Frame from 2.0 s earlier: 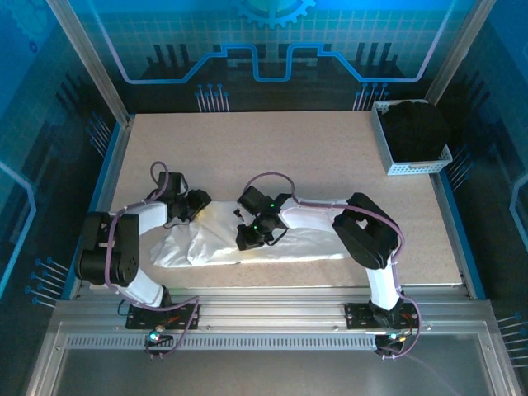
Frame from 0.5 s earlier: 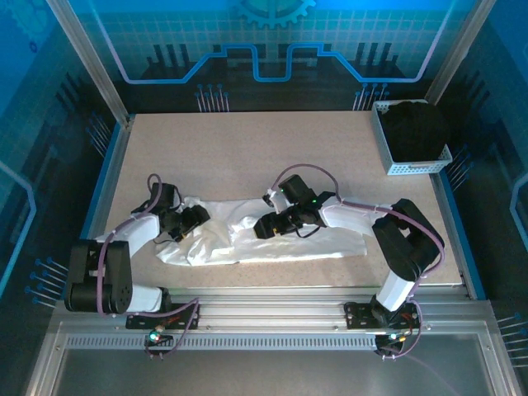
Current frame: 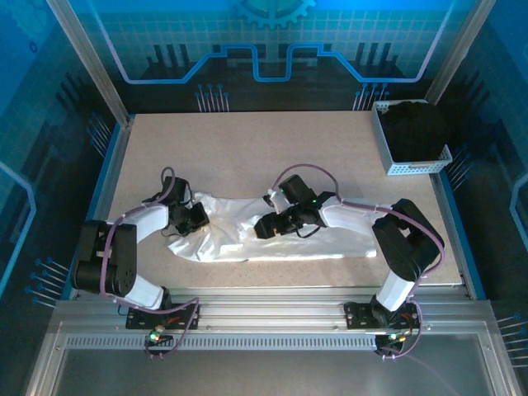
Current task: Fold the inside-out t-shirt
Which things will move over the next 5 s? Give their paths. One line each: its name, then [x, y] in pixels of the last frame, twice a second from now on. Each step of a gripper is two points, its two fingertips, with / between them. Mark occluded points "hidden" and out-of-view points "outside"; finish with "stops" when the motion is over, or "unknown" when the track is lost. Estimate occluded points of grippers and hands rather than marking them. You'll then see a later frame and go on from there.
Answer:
white t-shirt with black print: [272, 229] [211, 208] [210, 205] [243, 208] [252, 210] [255, 210] [255, 210] [255, 210] [258, 210] [263, 211] [264, 211]
robot's left gripper: [205, 223]/[206, 223] [154, 188]/[156, 188] [179, 180]/[180, 180] [252, 190]/[253, 190] [275, 197]/[286, 197] [234, 188]/[250, 179] [223, 212]/[236, 204] stops
robot's right gripper: [257, 234]/[270, 231] [278, 213]/[291, 211] [291, 217]/[306, 216] [299, 213]/[314, 212] [304, 215]/[319, 214] [284, 215]/[301, 212] [261, 217]/[272, 213] [295, 217]/[306, 214] [273, 221]/[282, 215] [308, 226]/[323, 222] [266, 201]/[272, 198]

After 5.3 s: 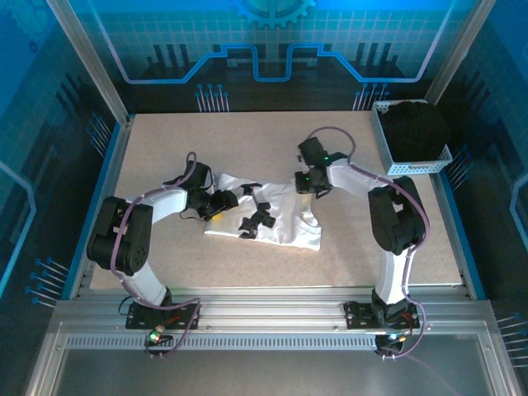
white t-shirt with black print: [264, 211] [265, 212] [271, 206] [267, 217] [266, 219] [266, 219] [266, 219] [266, 219] [265, 215] [264, 212] [266, 180]
robot's left gripper: [222, 214]/[236, 206] [227, 193]/[241, 186] [227, 197]/[240, 191] [235, 222]/[251, 218] [240, 179]/[247, 177] [241, 162]/[248, 160] [234, 173]/[250, 168] [244, 183]/[257, 180] [253, 188]/[256, 187] [251, 187]/[251, 187] [248, 144]/[249, 144]
robot's right gripper: [300, 188]/[306, 188] [283, 209]/[291, 207] [295, 216]/[302, 216] [288, 174]/[299, 173] [271, 217]/[281, 216] [279, 228]/[287, 227] [296, 190]/[318, 191] [286, 194]/[304, 194] [283, 193]/[292, 194] [285, 192]/[286, 193] [285, 143]/[286, 143]

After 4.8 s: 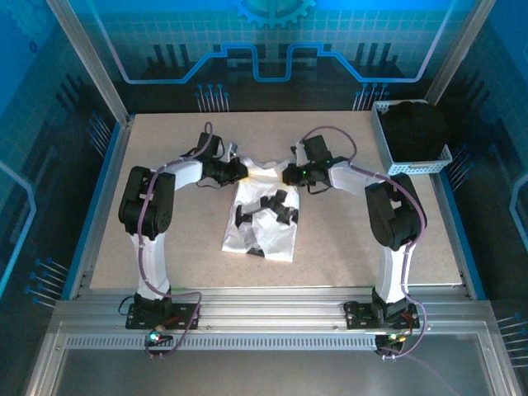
white t-shirt with black print: [263, 210] [266, 127] [276, 182] [280, 200] [281, 200] [281, 201] [280, 201] [269, 196] [199, 175] [154, 163] [143, 161]
robot's left gripper: [247, 176]/[248, 176] [246, 100]/[247, 99] [254, 199]/[255, 199] [255, 190]/[256, 189] [232, 191]/[244, 188] [258, 205]/[266, 203] [240, 199]/[259, 195] [261, 204]/[267, 202] [193, 176]/[195, 176] [115, 153]/[131, 159] [140, 166]/[172, 163]
robot's right gripper: [284, 178]/[285, 178] [291, 101]/[291, 101] [293, 196]/[294, 196] [292, 186]/[293, 186] [299, 184]/[314, 180] [293, 194]/[303, 193] [300, 188]/[313, 187] [302, 197]/[315, 196] [305, 189]/[318, 187] [302, 190]/[315, 188] [331, 184]/[360, 181]

